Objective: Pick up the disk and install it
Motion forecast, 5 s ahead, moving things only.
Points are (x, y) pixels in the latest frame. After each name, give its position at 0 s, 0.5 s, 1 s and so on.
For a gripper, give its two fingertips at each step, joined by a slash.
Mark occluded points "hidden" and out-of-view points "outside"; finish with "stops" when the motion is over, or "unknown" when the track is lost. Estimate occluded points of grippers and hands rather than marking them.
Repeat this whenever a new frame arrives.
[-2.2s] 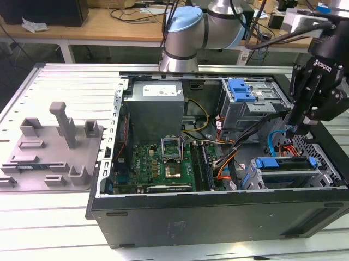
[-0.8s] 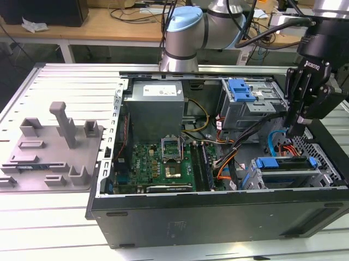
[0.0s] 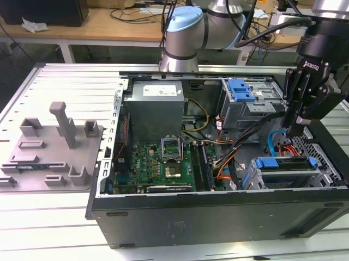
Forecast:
gripper: (286, 127)/(293, 134) (286, 127)/(293, 134) (287, 127)/(293, 134) (286, 128)/(293, 135) (288, 130)/(290, 133) (287, 131)/(290, 134) (288, 132)/(289, 134) (289, 133)/(290, 135) (290, 134)/(291, 136) (286, 135)/(287, 137) (286, 137)/(287, 139)

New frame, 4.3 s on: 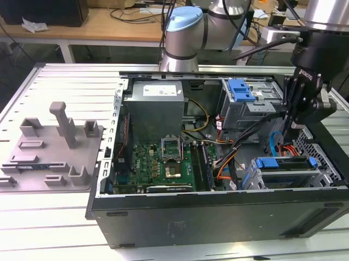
gripper: (287, 135)/(288, 137) (286, 135)/(287, 138) (287, 138)/(288, 141) (288, 141)/(289, 143) (288, 142)/(289, 145) (289, 145)/(290, 147) (289, 146)/(290, 148) (289, 146)/(290, 149) (289, 146)/(290, 149) (290, 148)/(291, 151) (290, 149)/(292, 152)

